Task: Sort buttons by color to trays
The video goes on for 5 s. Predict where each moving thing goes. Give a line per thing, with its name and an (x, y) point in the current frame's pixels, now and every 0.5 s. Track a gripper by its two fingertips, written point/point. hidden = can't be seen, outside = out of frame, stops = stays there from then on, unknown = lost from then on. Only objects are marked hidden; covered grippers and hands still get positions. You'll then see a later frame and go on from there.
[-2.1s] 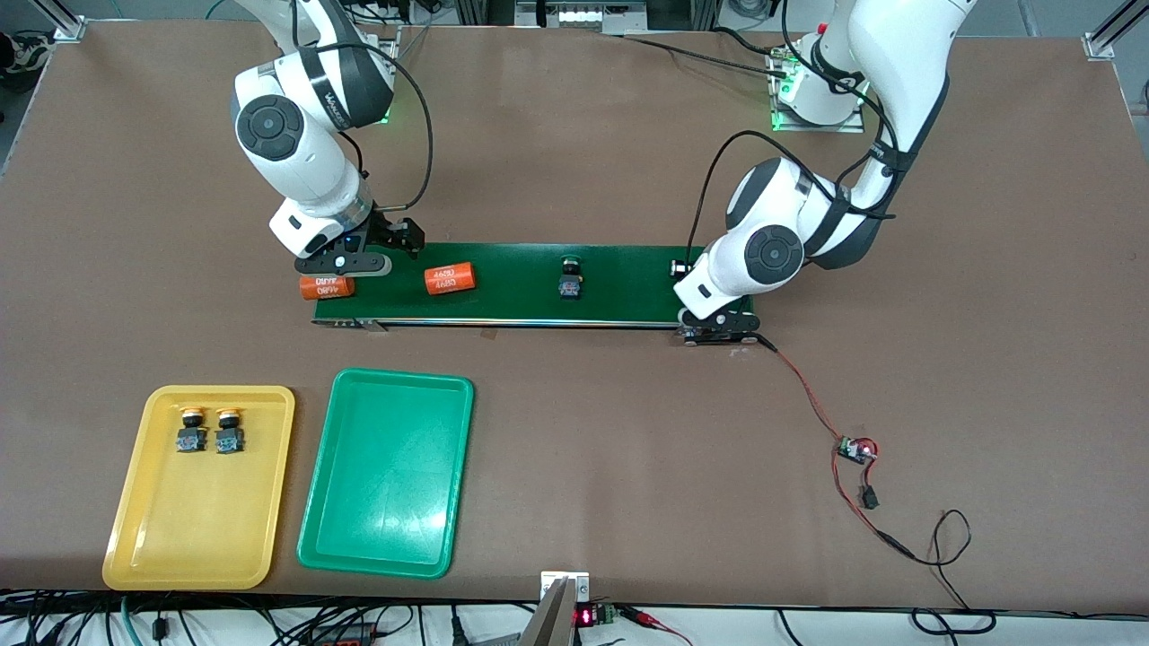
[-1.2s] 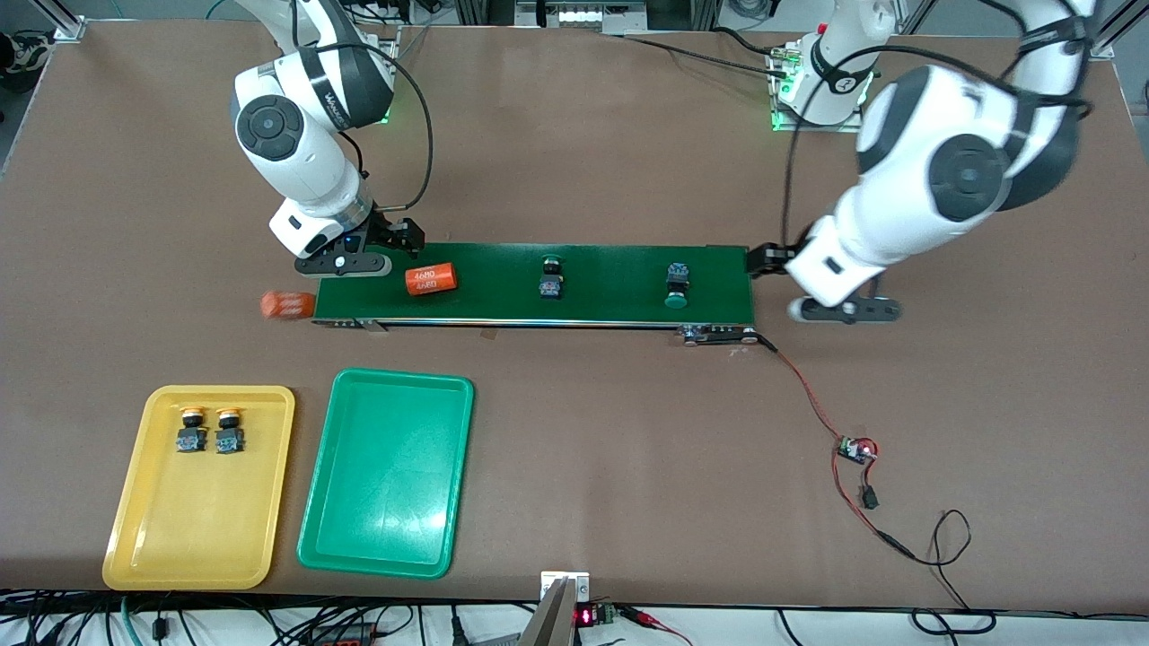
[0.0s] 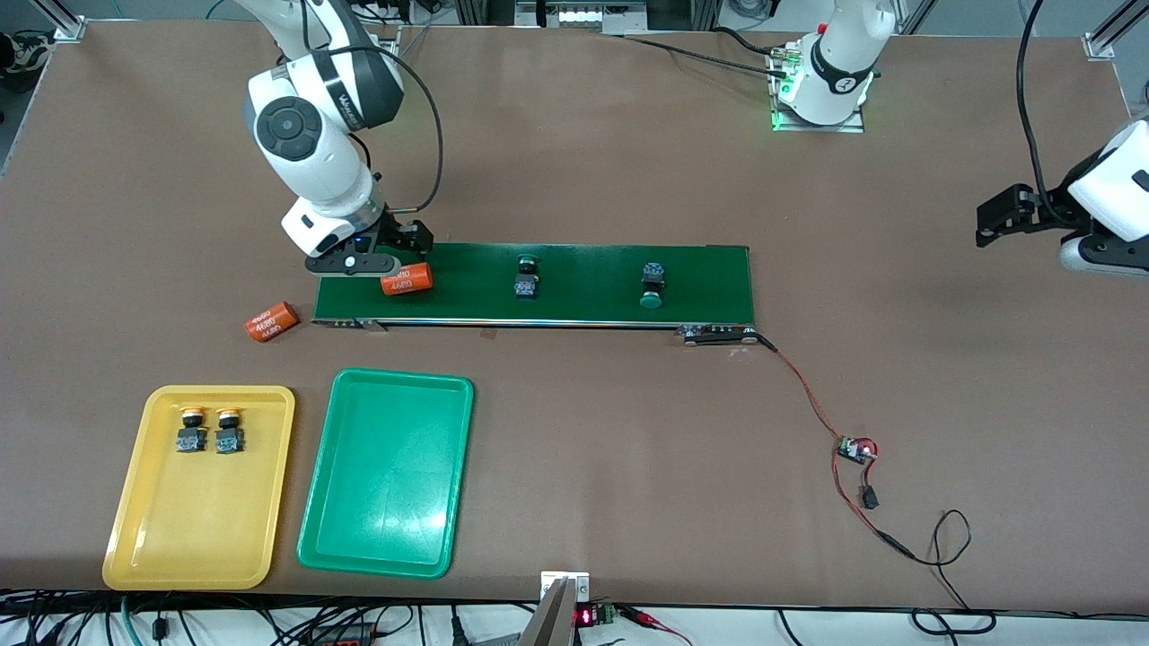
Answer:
orange cylinder: (406, 278) (397, 278) (386, 280) (377, 280) (365, 280) (354, 280) (344, 280) (333, 280) (322, 280) (308, 285) (298, 314)
green push button: (526, 278) (515, 278) (506, 276) (495, 276) (485, 276) (475, 276) (465, 276) (456, 276) (445, 276) (437, 275) (414, 286)
green push button: (652, 285) (641, 285) (632, 285) (621, 284) (611, 284) (600, 284) (590, 284) (581, 284) (570, 284) (560, 284) (549, 284)
robot's left gripper: (980, 240)/(1058, 248) (994, 249)/(1074, 259) (993, 249)/(1073, 260) (992, 249)/(1072, 260) (989, 249)/(1069, 260) (986, 246)/(1065, 258) (986, 245)/(1065, 257) (990, 248)/(1072, 259) (976, 267)/(1057, 273) (975, 258)/(1056, 264) (972, 253)/(1053, 259)
robot's right gripper: (367, 257)/(419, 258) (375, 259)/(426, 260) (377, 262)/(427, 262) (389, 269)/(438, 268) (402, 269)/(450, 268) (406, 271)/(454, 271) (406, 271)/(454, 271) (407, 272)/(455, 272) (405, 280)/(451, 280) (411, 285)/(447, 285) (412, 294)/(432, 294)

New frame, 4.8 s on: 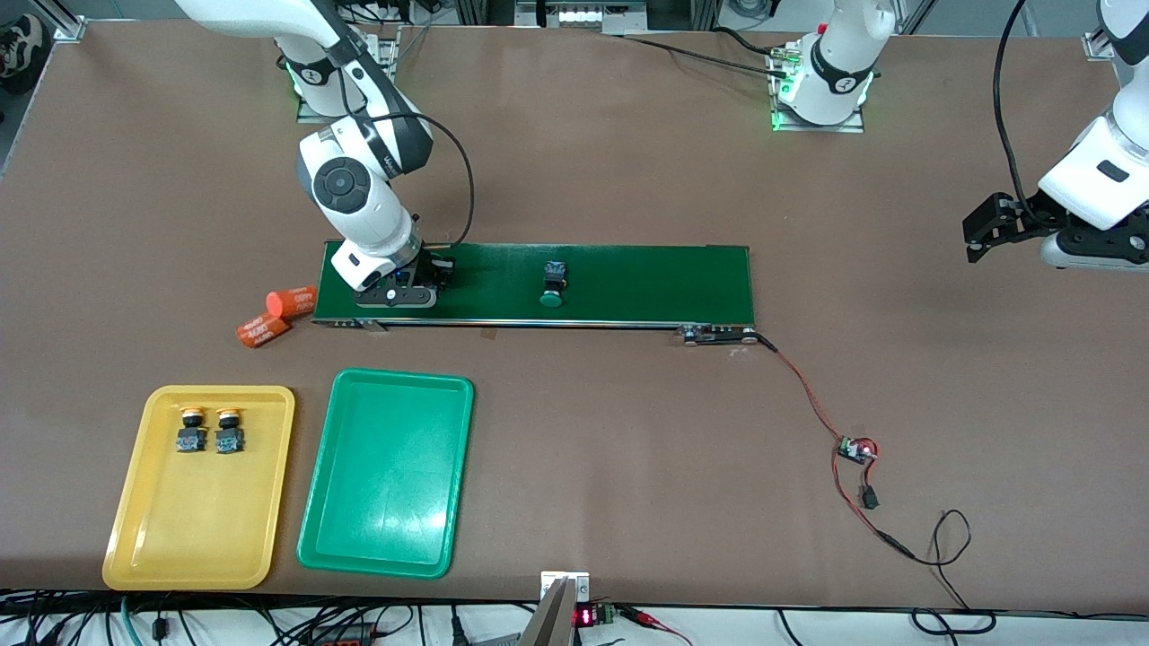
orange cylinder: (293, 301) (309, 336) (318, 337) (318, 337) (318, 337) (318, 337) hidden (318, 337) stops
green push button: (433, 275) (380, 307) (345, 381) (357, 411) (370, 437) stops
green push button: (553, 284) (542, 284) (531, 284) (521, 284) (510, 284) (499, 283) (488, 282) (477, 282) (467, 282) (458, 282) (453, 282)
robot's right gripper: (418, 287)/(439, 287) (370, 321)/(392, 322) (338, 394)/(361, 395) (358, 445)/(379, 445) (352, 447)/(379, 447) (354, 442)/(397, 441) (371, 360)/(423, 360) (402, 303)/(453, 305) (406, 286)/(457, 290) (415, 284)/(464, 287) (425, 289)/(470, 292)

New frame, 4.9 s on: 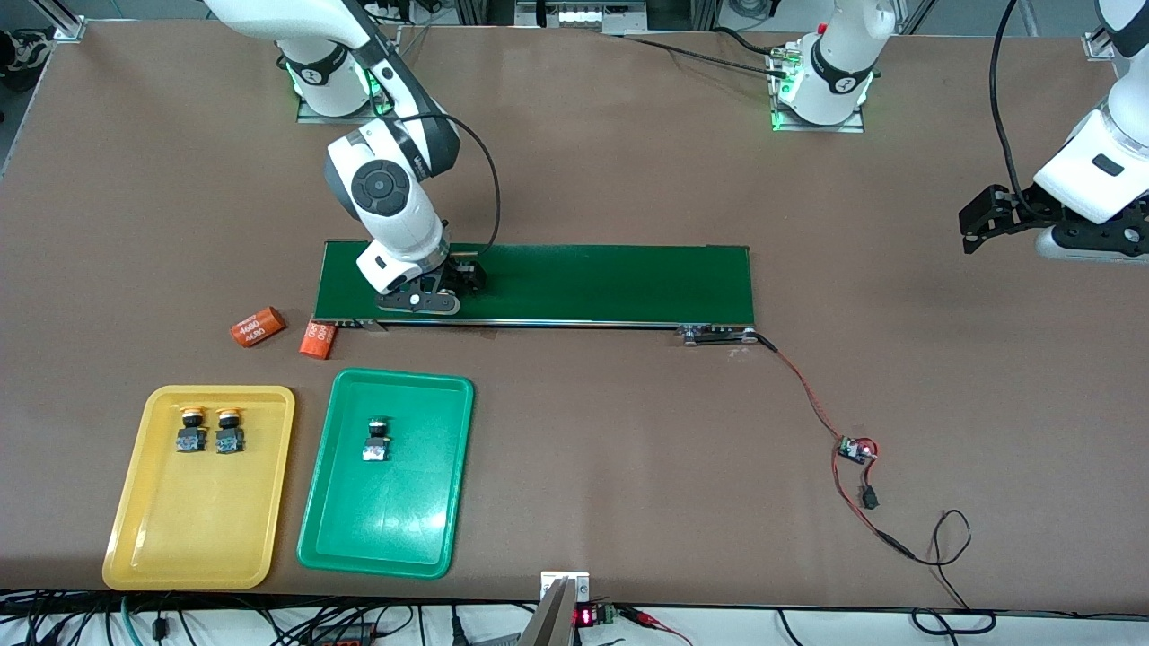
green push button: (375, 438) (375, 438) (375, 438) (375, 438) (373, 443) (369, 453) (366, 459) stops
green push button: (454, 282) (450, 282) (416, 301) (391, 381) (393, 427) (402, 438) stops
robot's right gripper: (422, 288)/(470, 292) (436, 292)/(460, 294) (414, 317)/(433, 319) (372, 397)/(391, 398) (385, 447)/(402, 448) (387, 453)/(420, 453) (342, 440)/(393, 443) (232, 380)/(293, 383) (124, 286)/(195, 284) (74, 228)/(150, 228) (30, 218)/(106, 220)

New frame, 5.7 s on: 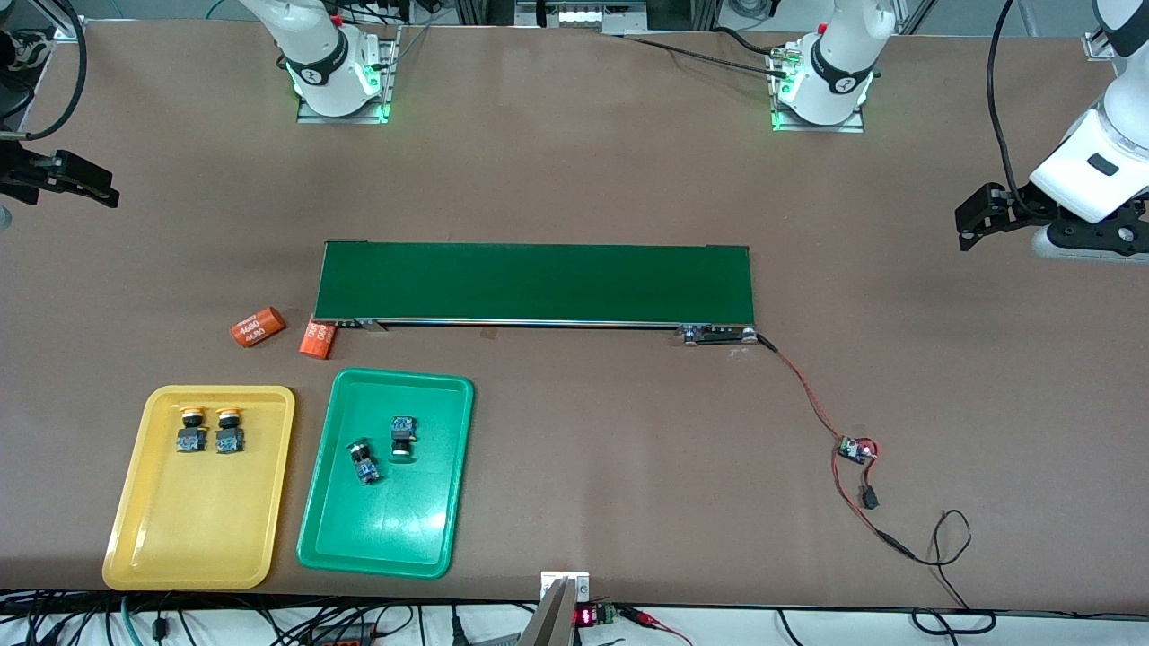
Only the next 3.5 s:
robot's right gripper: (39, 198)/(113, 201) (40, 196)/(115, 199) (47, 196)/(120, 199) (76, 204)/(143, 204) (104, 207)/(171, 204) (130, 208)/(197, 205) (128, 208)/(196, 205) unknown

